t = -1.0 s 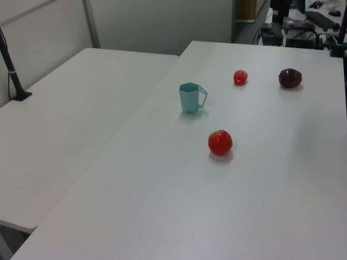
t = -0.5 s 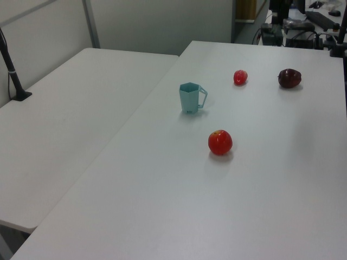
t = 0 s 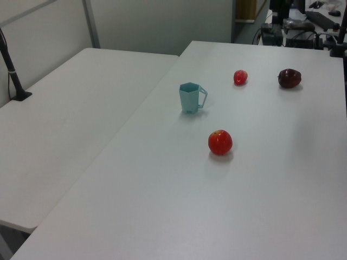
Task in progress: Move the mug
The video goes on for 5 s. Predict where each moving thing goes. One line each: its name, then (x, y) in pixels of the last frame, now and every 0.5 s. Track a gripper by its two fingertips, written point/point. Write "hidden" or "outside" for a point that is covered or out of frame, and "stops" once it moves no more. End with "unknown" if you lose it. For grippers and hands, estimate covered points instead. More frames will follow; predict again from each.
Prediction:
gripper: (285, 18)/(275, 24) (285, 19)/(275, 25) (274, 25)/(265, 31) (256, 37)/(246, 42) (239, 56)/(229, 62) (217, 79)/(210, 88) (213, 88)/(207, 99) (207, 94)/(202, 106) (204, 93)/(201, 102) (204, 95)/(201, 102) (203, 97)/(202, 101)

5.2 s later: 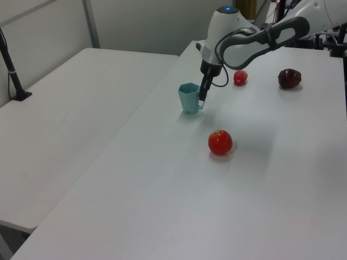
light blue hexagonal mug: (191, 98) (192, 96) (199, 86) (221, 80) (248, 88) (254, 102) (251, 112) stops
gripper: (203, 97)/(202, 101) (203, 96)/(201, 100) (210, 85)/(209, 89) (234, 76)/(233, 79) (261, 85)/(260, 88) (268, 98)/(267, 101) (264, 108)/(263, 111) (264, 107)/(263, 113) (271, 101)/(270, 112) (277, 47)/(272, 54) (289, 24)/(278, 31)

